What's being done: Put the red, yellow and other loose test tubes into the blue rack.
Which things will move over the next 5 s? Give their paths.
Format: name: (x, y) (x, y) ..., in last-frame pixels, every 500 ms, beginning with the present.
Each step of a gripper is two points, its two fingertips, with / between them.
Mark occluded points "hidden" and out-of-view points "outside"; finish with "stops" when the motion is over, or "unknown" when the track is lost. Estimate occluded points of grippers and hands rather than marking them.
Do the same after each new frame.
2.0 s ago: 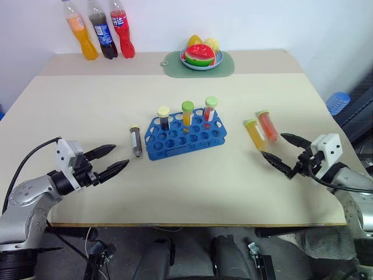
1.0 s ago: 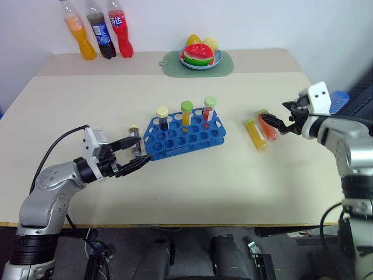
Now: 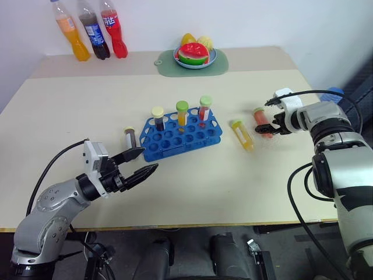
red test tube with green cap: (263, 124) (265, 111) (231, 108) (203, 111) (205, 114) (207, 116) (206, 117) (205, 118) (208, 118) (206, 121) (219, 127)
yellow test tube with green cap: (242, 136) (235, 138) hidden hidden hidden hidden hidden (231, 143) stops
left gripper: (146, 148)/(159, 164) (145, 148)/(159, 163) (147, 143)/(160, 157) (148, 139)/(160, 153) (147, 139)/(159, 154) (147, 138)/(160, 153) (148, 138)/(161, 153) (147, 138)/(160, 153) (149, 138)/(162, 153) (150, 138)/(163, 153) (153, 140)/(166, 154)
right gripper: (255, 129)/(272, 123) (261, 118)/(272, 114) (225, 116)/(237, 110) (197, 118)/(209, 113) (199, 120)/(211, 115) (202, 121)/(214, 117) (199, 122)/(212, 118) (199, 124)/(212, 120) (201, 124)/(214, 120) (199, 126)/(212, 122) (212, 135)/(225, 128)

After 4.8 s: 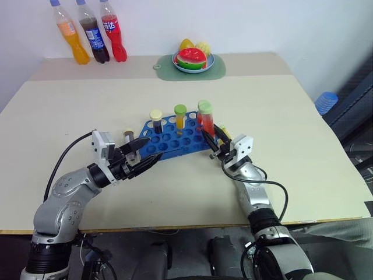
red test tube with green cap: (207, 122) (237, 135) (267, 147) (272, 149) (266, 137) (231, 118) (213, 114) (216, 117) (216, 118) (212, 121) (211, 126)
left gripper: (151, 138)/(164, 153) (157, 142)/(170, 156) (163, 146)/(175, 160) (164, 147)/(177, 160) (165, 144)/(178, 158) (164, 140)/(175, 154) (156, 136)/(169, 150) (153, 135)/(166, 150) (154, 135)/(167, 150) (155, 135)/(167, 150) (159, 136)/(170, 151)
right gripper: (201, 129)/(214, 124) (229, 143)/(242, 133) (257, 158)/(271, 142) (262, 154)/(273, 141) (256, 139)/(266, 129) (223, 117)/(237, 111) (206, 110)/(220, 108) (209, 113)/(224, 111) (209, 115)/(223, 112) (205, 118)/(219, 116) (207, 126)/(222, 116)

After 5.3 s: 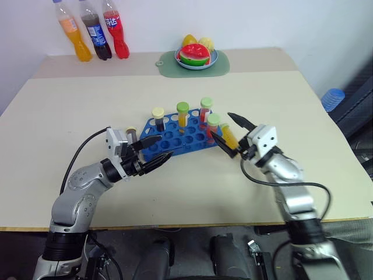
yellow test tube with green cap: (232, 140) (234, 140) (235, 140) (254, 135) (245, 150) (204, 138) (183, 123) (184, 129) (187, 132) (190, 132) (194, 132)
left gripper: (162, 136)/(174, 152) (167, 139)/(178, 154) (168, 143)/(180, 157) (167, 142)/(179, 157) (170, 140)/(181, 155) (162, 144)/(172, 161) (154, 148)/(164, 164) (148, 143)/(158, 159) (141, 136)/(151, 147) (135, 130)/(142, 133) (134, 135)/(142, 134)
right gripper: (210, 132)/(227, 113) (225, 139)/(239, 127) (227, 137)/(239, 131) (242, 132)/(254, 125) (232, 150)/(241, 140) (192, 135)/(203, 126) (173, 116)/(186, 110) (173, 126)/(187, 115) (189, 150)/(201, 129) (216, 178)/(221, 148) (219, 182)/(222, 150)

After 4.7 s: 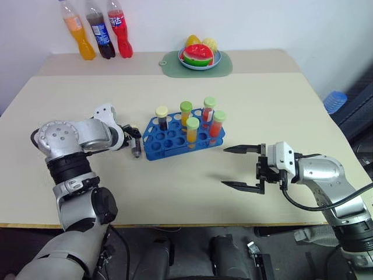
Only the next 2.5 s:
dark test tube with pale yellow cap: (135, 142) (138, 142) (156, 137) (178, 130) (184, 130) (179, 133)
left gripper: (134, 132)/(141, 136) (135, 136)/(143, 133) (153, 131)/(163, 130) (176, 122)/(186, 126) (182, 122)/(193, 128) (175, 126)/(187, 132)
right gripper: (221, 181)/(223, 150) (218, 182)/(221, 150) (224, 182)/(230, 152) (232, 180)/(241, 153) (237, 179)/(248, 153) (237, 176)/(247, 150)

